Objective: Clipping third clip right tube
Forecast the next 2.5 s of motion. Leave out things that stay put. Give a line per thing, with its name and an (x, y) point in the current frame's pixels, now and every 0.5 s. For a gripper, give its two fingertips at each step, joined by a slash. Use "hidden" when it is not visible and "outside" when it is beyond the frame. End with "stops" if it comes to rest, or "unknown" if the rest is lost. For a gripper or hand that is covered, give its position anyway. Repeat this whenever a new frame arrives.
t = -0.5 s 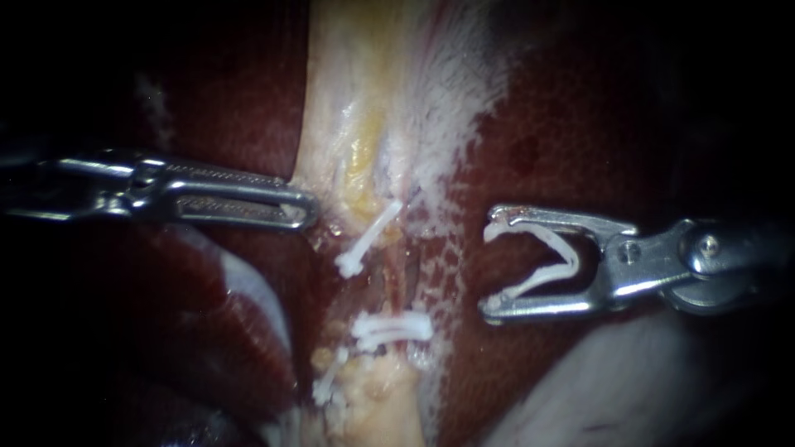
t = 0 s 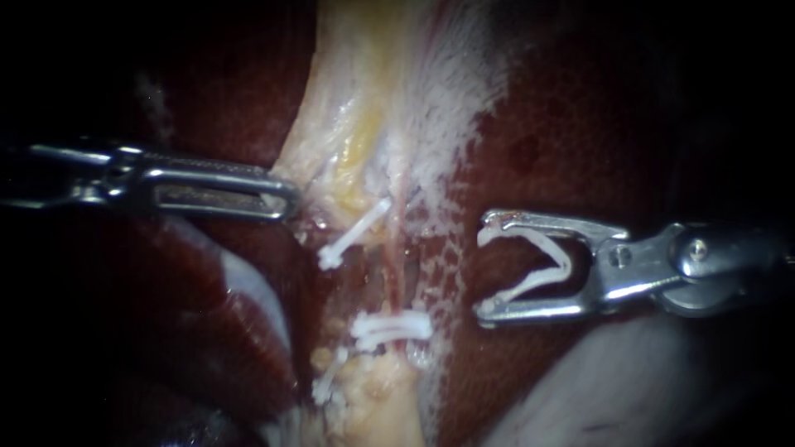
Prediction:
white surgical clip: (529, 267) (481, 294) (422, 296) (410, 297) (397, 298) (388, 299)
yellowish gallbladder tissue: (355, 122) (333, 129) (325, 134) stops
left gripper: (297, 192)/(294, 207) (246, 180)/(245, 195) (237, 202)/(234, 216) (240, 202)/(236, 216) stops
right gripper: (483, 220)/(476, 315) (437, 252)/(427, 338) (379, 257)/(371, 340) (367, 267)/(358, 331) (356, 277)/(345, 322) (347, 284)/(334, 314)

